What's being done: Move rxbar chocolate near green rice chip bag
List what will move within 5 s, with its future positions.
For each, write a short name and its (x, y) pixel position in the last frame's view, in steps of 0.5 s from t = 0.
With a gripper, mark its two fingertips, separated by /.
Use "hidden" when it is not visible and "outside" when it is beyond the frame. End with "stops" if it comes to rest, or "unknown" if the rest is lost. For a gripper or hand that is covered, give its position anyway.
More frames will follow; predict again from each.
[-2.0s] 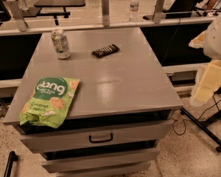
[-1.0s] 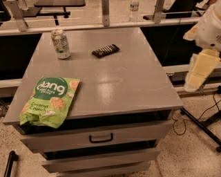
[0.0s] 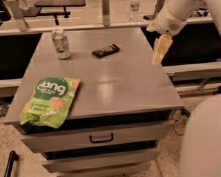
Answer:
black chocolate rxbar: (106, 51) (106, 51) (106, 51) (106, 51) (106, 51) (106, 51) (106, 51) (103, 53) (101, 54) (102, 53) (102, 45)
robot gripper with yellow fingers: (155, 63)/(147, 29) (142, 59)/(138, 26) (129, 55)/(129, 22) (119, 53)/(121, 22) (115, 56)/(117, 30) (111, 58)/(114, 32) (109, 60)/(112, 37) (108, 59)/(109, 44) (107, 57)/(107, 50) (108, 55)/(108, 48) (111, 48)/(110, 39)

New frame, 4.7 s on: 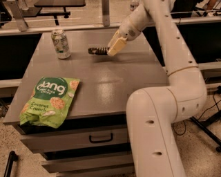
black chocolate rxbar: (103, 51) (102, 41) (103, 34) (104, 29) (97, 26) (86, 26) (80, 35) (78, 52) (78, 73) (81, 82) (83, 85)
robot gripper with yellow fingers: (110, 54)/(109, 46) (112, 45)/(111, 36) (114, 38)/(112, 28) (116, 32)/(114, 21) (110, 31)/(108, 18) (100, 32)/(99, 18) (94, 41)/(93, 27) (90, 57)/(90, 43) (89, 78)/(88, 66) (91, 87)/(91, 75) (92, 90)/(92, 78)

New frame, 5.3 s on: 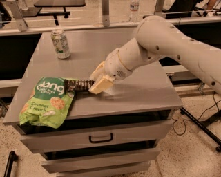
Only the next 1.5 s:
robot gripper with yellow fingers: (92, 91)/(92, 79) (91, 90)/(91, 77) (99, 90)/(98, 63) (108, 92)/(105, 49)

